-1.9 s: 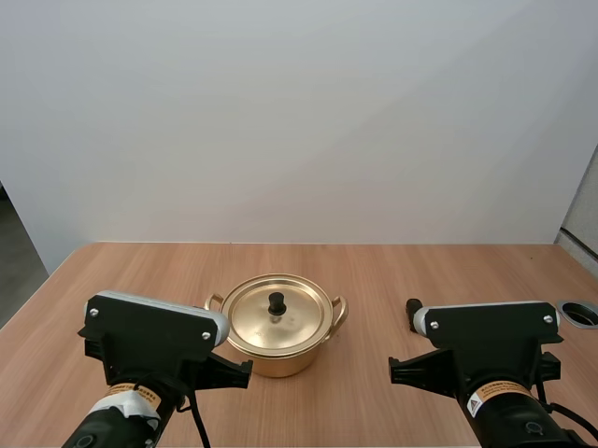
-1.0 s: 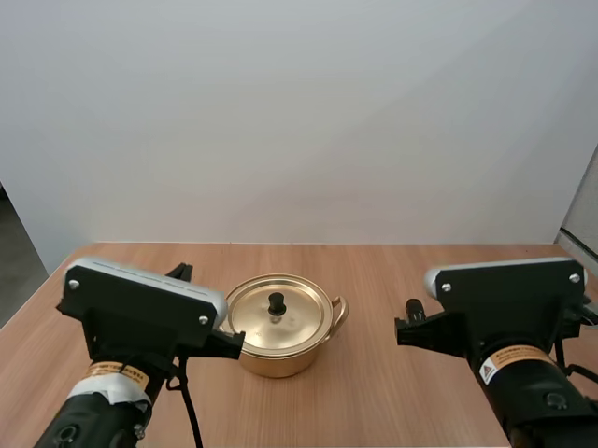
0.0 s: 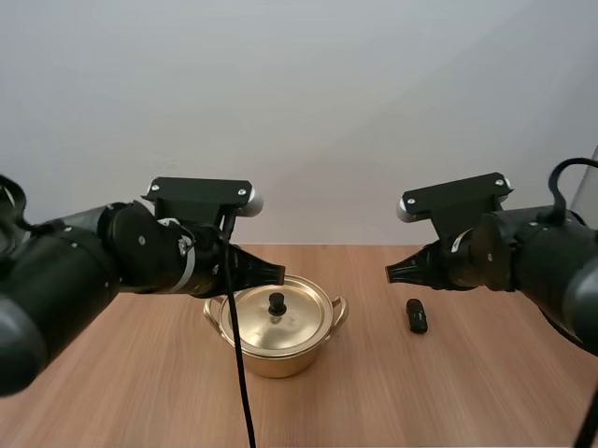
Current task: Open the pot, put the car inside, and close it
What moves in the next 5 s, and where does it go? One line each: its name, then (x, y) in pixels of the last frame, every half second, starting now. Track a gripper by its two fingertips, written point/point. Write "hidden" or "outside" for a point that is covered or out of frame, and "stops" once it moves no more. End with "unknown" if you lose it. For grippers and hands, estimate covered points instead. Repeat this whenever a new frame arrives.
gold pot lid with black knob: (277, 315) (277, 315) (277, 315) (276, 315) (276, 315) (276, 315) (275, 317) (275, 317) (268, 267) (261, 175) (256, 65)
small black toy car: (417, 315) (417, 315) (417, 315) (417, 315) (417, 315) (417, 315) (418, 315) (421, 315) (430, 282) (391, 275) (319, 291)
robot's left gripper: (237, 267)/(244, 268) (265, 272)/(296, 280) (274, 278)/(298, 298) (269, 288)/(293, 306) (274, 287)/(287, 296) (274, 288)/(287, 297) (274, 290)/(287, 300) (274, 291)/(287, 300) (266, 249)/(280, 259) (245, 134)/(263, 144) outside
robot's right gripper: (430, 263)/(447, 260) (403, 279)/(443, 270) (401, 289)/(439, 280) (399, 296)/(437, 287) (395, 318)/(431, 309) (393, 321)/(428, 313) (415, 321)/(447, 317) (415, 325)/(435, 323) (422, 294)/(443, 292) (378, 238)/(397, 233) (287, 265)/(305, 257)

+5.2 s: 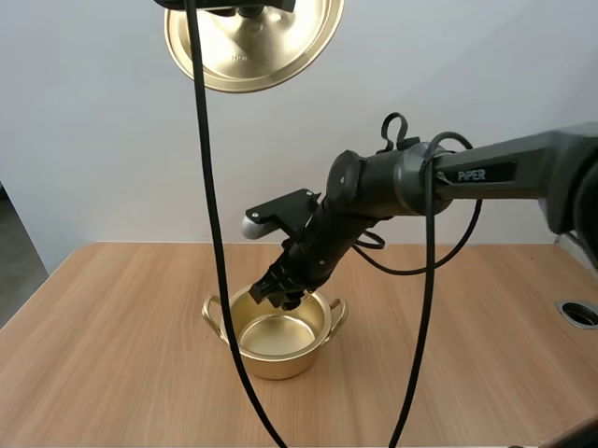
gold pot lid with black knob: (254, 21) (259, 44) (263, 124) (266, 210) (268, 278) (276, 315) (271, 313) stops
small black toy car: (291, 298) (291, 322) (291, 326) (291, 326) (291, 326) hidden hidden hidden hidden hidden hidden
robot's left gripper: outside outside/(264, 7) (251, 85)/(273, 93) (258, 210)/(275, 217) (262, 277)/(277, 284) (273, 286)/(287, 294) (259, 255)/(284, 270) (258, 172)/(258, 172) (231, 154)/(231, 154) (179, 121)/(179, 121) (214, 231)/(214, 231)
robot's right gripper: (274, 297)/(291, 287) (277, 313)/(300, 299) (370, 236)/(370, 235) (423, 214)/(423, 214) (420, 212)/(420, 212) (420, 212)/(420, 212) (420, 213)/(420, 213) (419, 193)/(419, 193) (410, 174)/(410, 174) (428, 181)/(428, 181) (419, 237)/(419, 237)

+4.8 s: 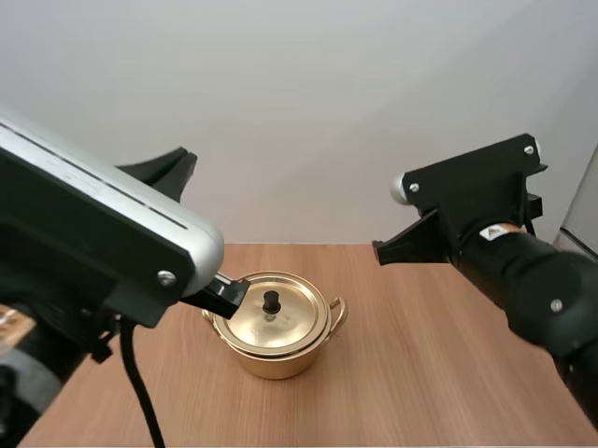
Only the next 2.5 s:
robot's left gripper: (187, 165)/(187, 165) (230, 302)/(230, 302) (230, 319)/(230, 319) (230, 320)/(230, 320) (197, 316)/(197, 316) (197, 315)/(197, 315)
robot's right gripper: (423, 208)/(423, 208) (424, 265)/(424, 265) (411, 325)/(411, 325) (421, 328)/(421, 328) stops

